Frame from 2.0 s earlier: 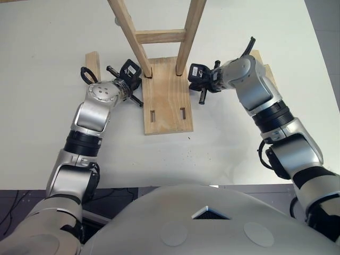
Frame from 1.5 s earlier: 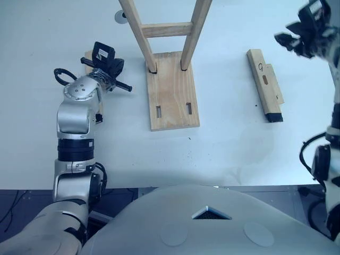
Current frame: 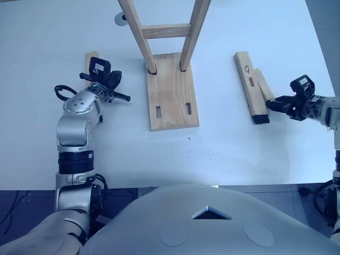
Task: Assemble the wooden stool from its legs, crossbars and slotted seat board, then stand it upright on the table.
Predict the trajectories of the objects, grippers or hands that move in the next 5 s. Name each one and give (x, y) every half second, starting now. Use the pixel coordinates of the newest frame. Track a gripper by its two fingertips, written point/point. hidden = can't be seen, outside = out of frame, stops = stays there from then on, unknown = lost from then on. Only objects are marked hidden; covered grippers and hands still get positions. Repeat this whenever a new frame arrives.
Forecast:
wooden leg marked 9: (251, 87) (245, 89) stops
short wooden crossbar: (264, 87) hidden hidden hidden hidden (57, 55) (61, 56) (64, 58) stops
left gripper: (118, 71)/(121, 73) outside outside outside outside (33, 36)/(37, 35) (37, 37)/(41, 36) (41, 38)/(45, 37) (43, 38)/(47, 36) stops

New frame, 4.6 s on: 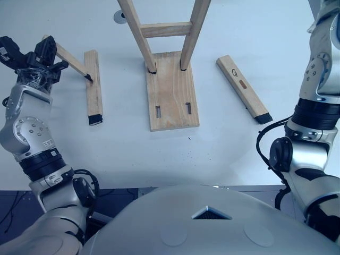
wooden leg with black tip: (94, 87) (93, 87) (88, 88) (84, 88) (81, 83) (80, 76) hidden hidden hidden hidden (205, 1)
short wooden crossbar: (67, 58) (64, 58) (65, 63) (66, 68) (64, 64) (61, 55) hidden hidden hidden hidden hidden
left gripper: (48, 38)/(52, 36) (44, 37)/(48, 36) (47, 45)/(53, 43) (50, 52)/(58, 51) (60, 67)/(68, 67) (73, 89)/(80, 90) outside outside outside (181, 0)/(194, 1) (193, 0)/(207, 7)

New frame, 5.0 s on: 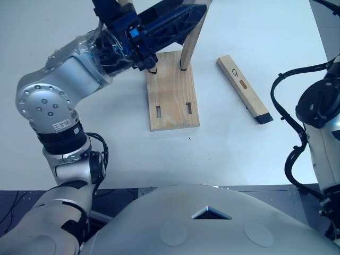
slotted wooden seat board with two attached legs: (170, 67) (170, 67) (170, 67) (170, 67) (170, 67) (170, 67) (169, 65) (168, 61) stops
wooden leg with black tip: (205, 1) (201, 4) (216, 36) (227, 62) (225, 63) (225, 69) (218, 76) (208, 77) stops
wooden leg marked 9: (244, 89) (244, 89) (244, 89) (244, 89) (244, 89) (244, 89) (244, 89) (244, 89) (244, 89) (244, 89) (231, 51)
short wooden crossbar: hidden hidden hidden (181, 66) (180, 68) (178, 77) (174, 87) (165, 86) stops
left gripper: (193, 0)/(207, 7) (146, 2)/(158, 4) (129, 14)/(137, 15) (118, 24)/(122, 24) (122, 26)/(127, 27) (127, 35)/(131, 35) (128, 44)/(132, 44) (119, 44)/(122, 43) (105, 47)/(108, 46) (91, 46)/(94, 46) outside
right gripper: outside outside outside (216, 44)/(213, 61) (214, 46)/(211, 62) (211, 57)/(210, 75) (202, 69)/(202, 90) (209, 74)/(204, 95) (241, 84)/(230, 104) (260, 95)/(246, 110) (239, 52)/(233, 60)

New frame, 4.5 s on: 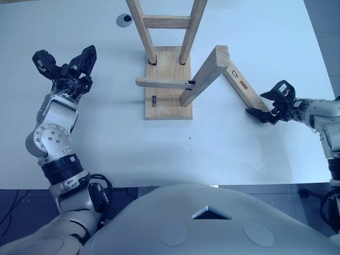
slotted wooden seat board with two attached legs: (168, 61) (168, 60) (167, 59) (168, 59) (169, 57) (170, 59) (171, 61) (171, 61) (168, 61) (154, 65) (145, 67)
wooden leg with black tip: (207, 75) (207, 75) (207, 75) (208, 76) (214, 79) (217, 78) (219, 76) (219, 75) (215, 76) (194, 81) (181, 83)
wooden leg marked 9: (244, 89) (231, 51) (219, 12) (214, 11) (188, 13) (173, 13) (150, 19) (104, 47) (121, 62) (112, 71) (105, 76)
short wooden crossbar: (165, 84) (165, 84) (165, 84) (166, 84) (170, 83) (173, 84) (176, 87) (176, 87) (172, 88) (154, 94) (142, 97)
left gripper: (91, 46)/(94, 46) outside outside outside outside outside outside (101, 2)/(115, 4) (131, 16)/(138, 24) (130, 33)/(137, 47) (126, 44)/(133, 61)
right gripper: (260, 95)/(246, 110) (239, 52)/(233, 60) (218, 9)/(220, 10) (208, 1)/(209, 12) (201, 8)/(200, 39) (195, 6)/(194, 40) (194, 2)/(195, 29) (213, 2)/(213, 4) (208, 14)/(207, 21) (200, 28)/(202, 49) (191, 41)/(194, 70)

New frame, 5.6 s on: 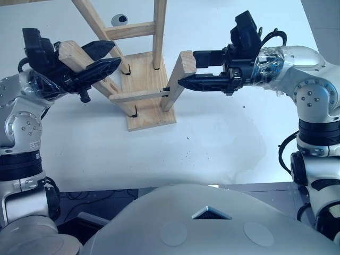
slotted wooden seat board with two attached legs: (142, 67) (137, 61) (135, 56) (137, 54) (142, 50) (146, 46) (149, 53) (148, 53) (150, 48) (157, 47) (160, 46)
wooden leg with black tip: (178, 80) (177, 75) (175, 71) (178, 65) (184, 56) (179, 57) (167, 70) (166, 68) (168, 61) (169, 59) (170, 58)
wooden leg marked 9: (98, 78) (92, 85) (91, 84) (96, 75) (103, 63) (100, 57) (90, 54) (90, 56) (93, 51) (98, 43) (102, 38)
short wooden crossbar: (139, 95) (137, 90) (135, 84) (138, 77) (144, 68) (140, 66) (130, 71) (130, 71) (132, 64) (134, 59) (137, 57)
left gripper: (115, 44)/(121, 59) (104, 50)/(113, 69) (101, 49)/(112, 68) (108, 39)/(119, 57) (118, 26)/(128, 43) (107, 18)/(120, 36) (86, 12)/(103, 29) (84, 17)/(102, 32) (86, 12)/(104, 25) (92, 9)/(107, 16) (97, 7)/(110, 12)
right gripper: (180, 57)/(177, 82) (180, 54)/(177, 78) (179, 49)/(175, 74) (183, 42)/(177, 67) (191, 32)/(182, 56) (185, 34)/(176, 59) (169, 48)/(163, 75) (169, 45)/(162, 74) (174, 31)/(164, 65) (157, 0)/(154, 0) (125, 0)/(125, 0)

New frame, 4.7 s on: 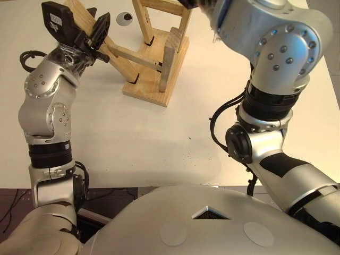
slotted wooden seat board with two attached legs: (160, 46) (160, 46) (174, 50) (183, 53) (186, 54) (186, 54) (185, 54) (189, 64) (191, 70) (189, 71) (184, 73)
wooden leg with black tip: (169, 58) (170, 58) (178, 68) (188, 77) (193, 81) (191, 79) (190, 78) (147, 74) (122, 72) (122, 66) (121, 52)
wooden leg marked 9: (101, 39) (103, 38) (114, 38) (124, 41) (127, 43) (125, 44) (123, 45) (135, 33) (141, 25) (139, 29) (134, 40)
short wooden crossbar: (136, 57) (137, 57) (145, 61) (155, 67) (159, 71) (157, 71) (156, 72) (145, 58) (138, 49) (138, 50) (139, 52)
left gripper: (96, 8)/(109, 13) (98, 6)/(110, 11) (112, 6)/(125, 12) (128, 7)/(140, 16) (136, 24)/(146, 35) (137, 51)/(145, 62) (139, 78)/(143, 89) (112, 59)/(116, 66) (110, 62)/(116, 69) (131, 80)/(140, 91) (130, 74)/(142, 80)
right gripper: (157, 0)/(154, 0) (104, 0)/(105, 0) (136, 40)/(137, 42) (154, 60)/(154, 63) (170, 58)/(169, 62) (190, 51)/(189, 54) (210, 44)/(209, 47) (216, 63)/(216, 67) (217, 81)/(215, 89) (210, 86)/(205, 98) (206, 78)/(202, 84)

